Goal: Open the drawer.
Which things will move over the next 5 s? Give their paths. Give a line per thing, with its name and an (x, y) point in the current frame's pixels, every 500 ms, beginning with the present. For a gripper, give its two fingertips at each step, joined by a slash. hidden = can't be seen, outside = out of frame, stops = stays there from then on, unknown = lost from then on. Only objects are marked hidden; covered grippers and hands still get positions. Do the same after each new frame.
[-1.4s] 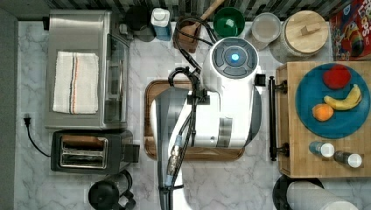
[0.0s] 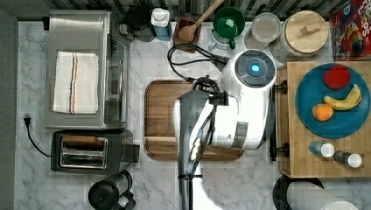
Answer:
wooden drawer with black handle: (319, 120) (319, 120) (319, 120) (319, 120) (319, 120) (319, 120) (319, 120) (319, 120) (318, 120) (314, 120) (302, 120)
gripper: (239, 99)/(211, 92) (260, 98)/(233, 95) (290, 104)/(264, 100) (296, 113)/(269, 109) (293, 110)/(267, 106) (287, 108)/(262, 104) (287, 105)/(262, 101) (282, 107)/(258, 103) (278, 112)/(254, 109) (275, 113)/(251, 110) (263, 109)/(241, 106)

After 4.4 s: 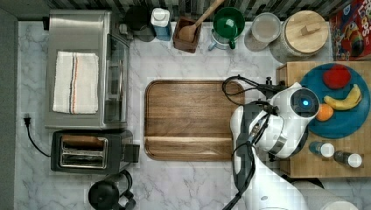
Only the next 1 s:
wooden drawer with black handle: (316, 120) (304, 120) (286, 120)
gripper: (276, 113)/(252, 111) (267, 109)/(245, 106) (242, 112)/(219, 108)

